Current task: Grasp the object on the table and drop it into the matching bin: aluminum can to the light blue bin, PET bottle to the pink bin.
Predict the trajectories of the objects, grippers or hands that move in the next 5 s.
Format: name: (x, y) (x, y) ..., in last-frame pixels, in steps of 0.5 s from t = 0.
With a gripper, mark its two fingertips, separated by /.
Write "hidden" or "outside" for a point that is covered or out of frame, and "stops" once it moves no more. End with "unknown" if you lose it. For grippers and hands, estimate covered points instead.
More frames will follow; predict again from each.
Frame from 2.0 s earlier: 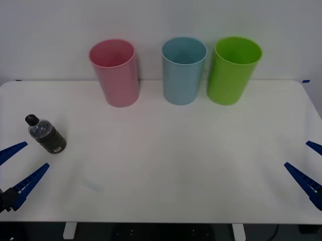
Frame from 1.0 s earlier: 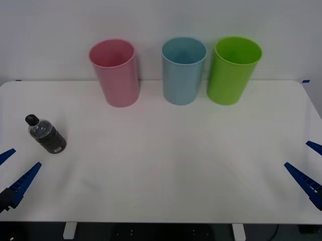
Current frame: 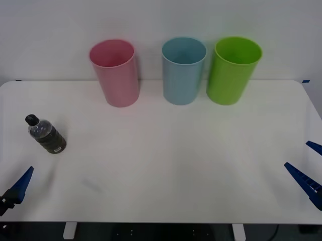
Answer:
PET bottle with black cap and dark label: (47, 135) (47, 135) (47, 135) (47, 135) (47, 135) (47, 135) (49, 135) (48, 131) (45, 125) (40, 106) (42, 72)
robot's left gripper: (29, 168)/outside (41, 164)/(10, 162) (50, 156)/(21, 155) (59, 145)/(32, 144) (65, 139)/(37, 138) (68, 133)/(41, 132) (65, 132)/(44, 132) (57, 132)/(51, 132) (54, 125)/(48, 125) (51, 104)/(44, 105) (53, 71)/(47, 71)

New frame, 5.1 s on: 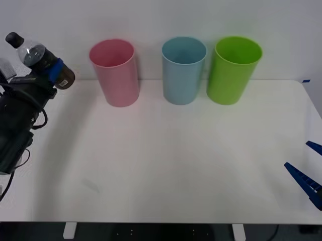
PET bottle with black cap and dark label: (42, 62) (62, 49) (82, 35) (101, 26) (113, 69) hidden hidden hidden hidden hidden hidden
robot's left gripper: (55, 60)/(49, 61) (74, 32)/(68, 32) (98, 22)/(92, 21) (108, 21)/(102, 21) (114, 22)/(96, 19) (116, 26)/(91, 24) (103, 36)/(79, 35) (80, 62)/(58, 57) (52, 90)/(27, 81) (22, 120)/outside (7, 142)/outside

